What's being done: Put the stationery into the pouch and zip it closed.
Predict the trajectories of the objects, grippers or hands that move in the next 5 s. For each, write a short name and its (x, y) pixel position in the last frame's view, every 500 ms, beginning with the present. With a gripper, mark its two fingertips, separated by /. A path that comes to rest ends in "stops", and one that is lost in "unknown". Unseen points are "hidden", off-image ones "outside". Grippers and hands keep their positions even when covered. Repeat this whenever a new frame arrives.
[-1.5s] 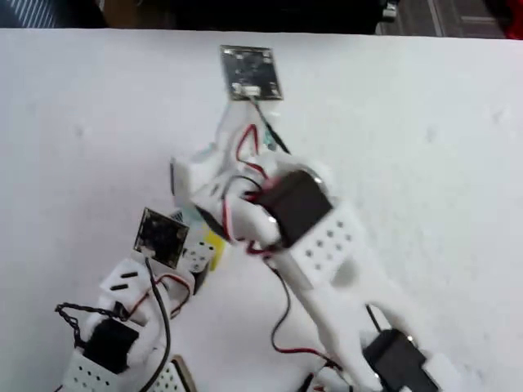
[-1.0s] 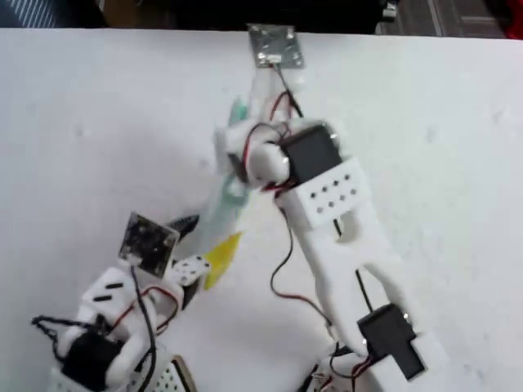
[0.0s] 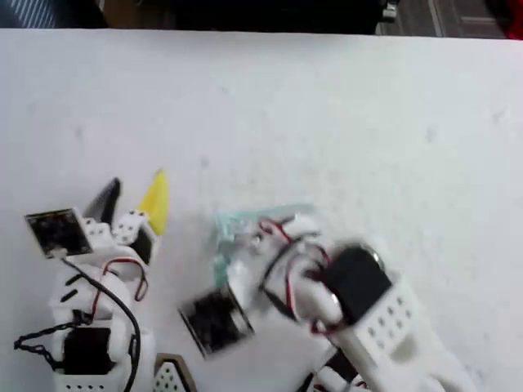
translucent pouch with teal trim: (270, 244) (271, 231) (273, 219) (274, 209) (270, 215) (272, 218) (274, 223) (276, 211) (252, 193) (239, 178) (233, 167)
yellow pen: hidden hidden hidden (259, 183) (256, 194) hidden hidden hidden hidden hidden hidden
left gripper: (117, 177)/(162, 169) (133, 187)/(179, 188) (150, 196)/(196, 207) (167, 202)/(214, 225) (191, 192)/(235, 238) (213, 204)/(246, 249) (235, 220)/(251, 255) (242, 212)/(254, 240) (220, 197)/(232, 216) (207, 192)/(221, 202) (199, 190)/(217, 193)
right gripper: (247, 239)/(253, 231) (252, 228)/(256, 219) (257, 218)/(260, 207) (259, 211)/(262, 200) (252, 223)/(254, 212) (252, 225)/(254, 214) (253, 225)/(255, 212) (253, 215)/(255, 202) (238, 208)/(239, 174) (240, 201)/(255, 166) (242, 200)/(271, 167)

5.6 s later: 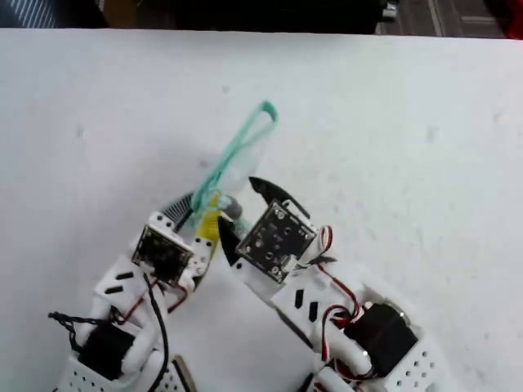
translucent pouch with teal trim: (233, 167) (231, 167) (241, 172) (242, 171) (242, 170) (243, 169) (242, 166) (242, 164) (240, 153) (237, 136) (235, 118)
left gripper: (199, 190)/(217, 193) (197, 190)/(215, 193) (203, 183)/(216, 202) (207, 186)/(222, 199) (211, 189)/(229, 196) (214, 191)/(233, 193) (212, 190)/(230, 192) (209, 188)/(226, 191) (211, 174)/(226, 178) (216, 151)/(227, 158) (221, 127)/(229, 138)
right gripper: (219, 215)/(249, 176) (212, 206)/(221, 194) (210, 203)/(219, 194) (230, 175)/(239, 166) (250, 148)/(259, 139) (269, 124)/(279, 116) (287, 116)/(295, 110) (304, 107)/(311, 103) (317, 124)/(324, 121) (326, 157)/(334, 155) (336, 191)/(344, 189)

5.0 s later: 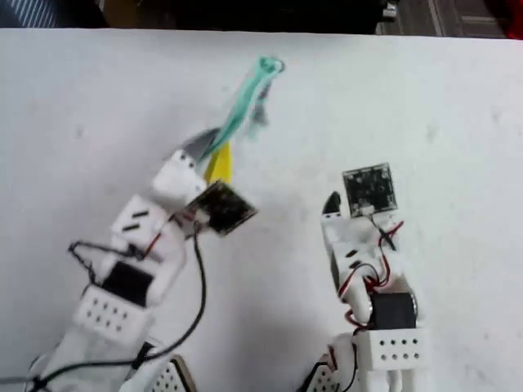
translucent pouch with teal trim: (235, 118) (265, 171) (270, 212) (270, 230) (269, 231) (265, 225) (261, 216) (257, 207) stops
yellow pen: hidden (230, 177) (230, 201) (232, 221) (232, 225) (228, 219) (225, 212) (221, 206) stops
dark brown pen: hidden (244, 175) (244, 200) (248, 219) (248, 222) (244, 217) (239, 209) (235, 201) stops
white pen: hidden (236, 176) hidden (244, 229) (243, 228) (240, 222) (236, 214) (233, 207) stops
teal and white marker: hidden (248, 170) (254, 183) (261, 194) (262, 196) (257, 191) (250, 182) (244, 174) stops
left gripper: (221, 127)/(229, 138) (307, 172)/(311, 185) (316, 217)/(324, 230) (253, 201)/(269, 212) (180, 184)/(193, 189) (164, 184)/(172, 186) (176, 177)/(183, 180) (188, 170)/(193, 175) (125, 192)/(130, 196) (62, 214)/(67, 217) (37, 225)/(42, 228)
right gripper: (336, 191)/(344, 189) (367, 184)/(374, 185) (378, 185)/(384, 187) (380, 188)/(387, 190) (370, 201)/(377, 201) (355, 201)/(362, 201) (340, 188)/(347, 188) (326, 176)/(333, 175) (363, 196)/(371, 195) (400, 216)/(409, 215) (409, 236)/(418, 235)

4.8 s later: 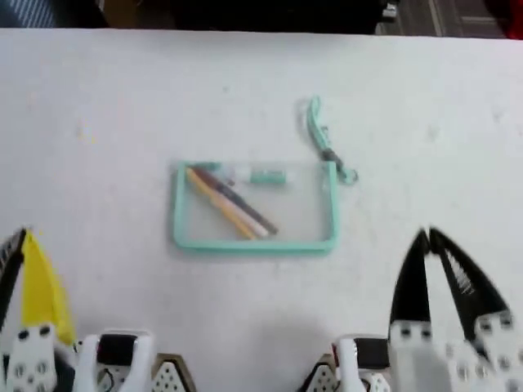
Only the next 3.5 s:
left gripper: (24, 227)/(29, 229) (57, 222)/(62, 225) (98, 207)/(102, 210) (138, 200)/(143, 202) (154, 231)/(160, 233) (158, 256)/(163, 258) stops
right gripper: (422, 228)/(432, 227) (388, 248)/(397, 246) (350, 235)/(358, 233) (322, 203)/(329, 202) (324, 235)/(331, 234) (333, 270)/(339, 268) stops

